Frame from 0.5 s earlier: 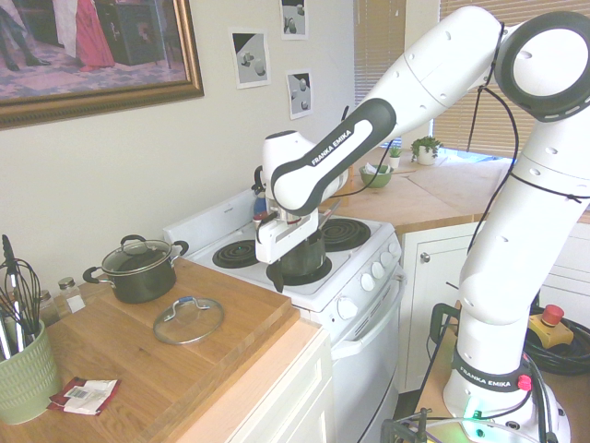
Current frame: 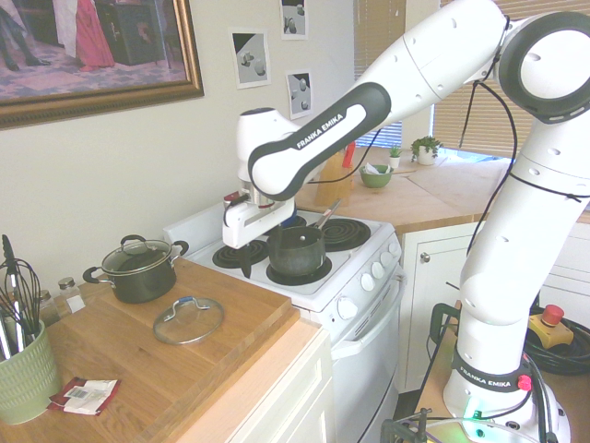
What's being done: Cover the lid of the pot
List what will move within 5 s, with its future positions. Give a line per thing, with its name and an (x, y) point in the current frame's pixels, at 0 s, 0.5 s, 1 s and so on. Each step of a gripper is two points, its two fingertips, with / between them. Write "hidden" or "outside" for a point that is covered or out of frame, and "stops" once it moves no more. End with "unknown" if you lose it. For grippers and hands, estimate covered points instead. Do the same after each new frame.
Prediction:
glass lid with metal handle: (188, 320) (188, 320) (188, 320) (188, 320) (188, 320) (188, 320) (188, 319) (189, 316) (192, 301) (204, 260) (231, 232)
robot gripper: (248, 278)/(276, 257) (217, 288)/(237, 266) (186, 299)/(199, 275) (195, 311)/(202, 287) (185, 315)/(191, 292) (183, 318)/(189, 297) (184, 315)/(188, 301) (186, 308)/(188, 303) (188, 293)/(191, 288) (199, 251)/(203, 246) (225, 222)/(231, 219)

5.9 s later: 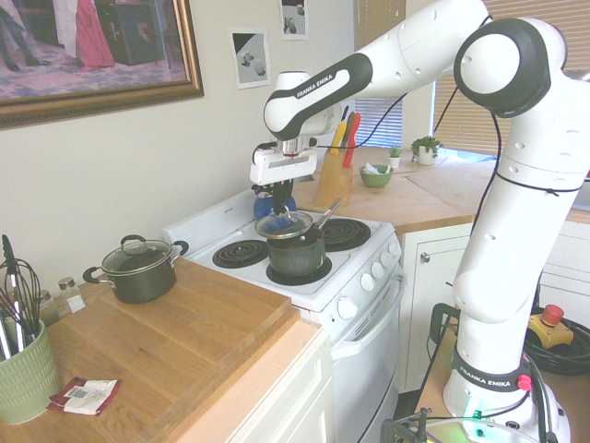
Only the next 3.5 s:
glass lid with metal handle: (284, 224) (287, 227) (290, 229) (291, 231) (293, 234) stops
robot gripper: (278, 215)/(284, 212) (283, 218)/(290, 216) (286, 221)/(292, 218) (288, 223)/(294, 220) (289, 225)/(295, 221) (289, 226)/(295, 222) (289, 229)/(296, 225) (287, 230)/(298, 223)

